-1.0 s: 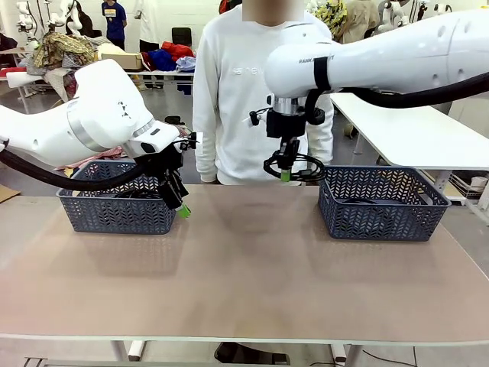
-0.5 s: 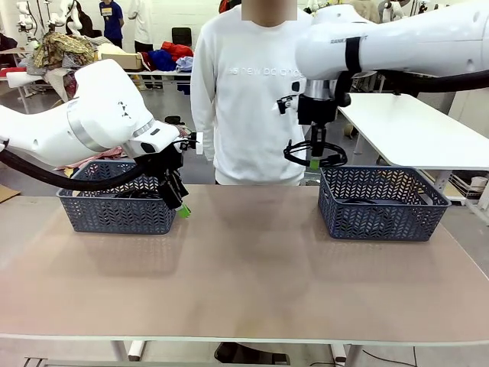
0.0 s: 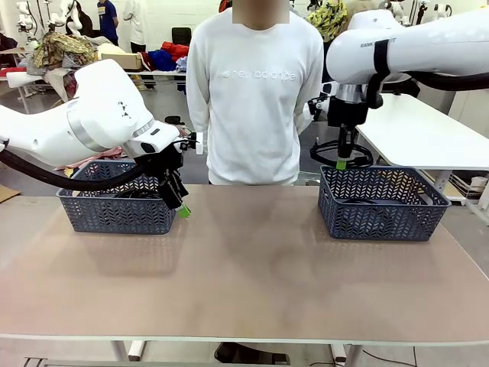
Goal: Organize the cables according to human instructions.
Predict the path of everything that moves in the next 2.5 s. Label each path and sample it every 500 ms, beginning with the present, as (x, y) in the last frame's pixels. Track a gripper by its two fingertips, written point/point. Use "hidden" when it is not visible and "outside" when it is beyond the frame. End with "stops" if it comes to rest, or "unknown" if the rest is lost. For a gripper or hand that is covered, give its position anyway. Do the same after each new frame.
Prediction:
coiled black cable: (342, 155) (355, 162) (369, 169) (370, 177) (367, 202) (367, 208)
robot's right gripper: (339, 167)/(339, 169) (360, 174)/(361, 176) (372, 182)/(373, 184) (372, 187)/(374, 191) (372, 183)/(375, 192) (372, 177)/(377, 192)

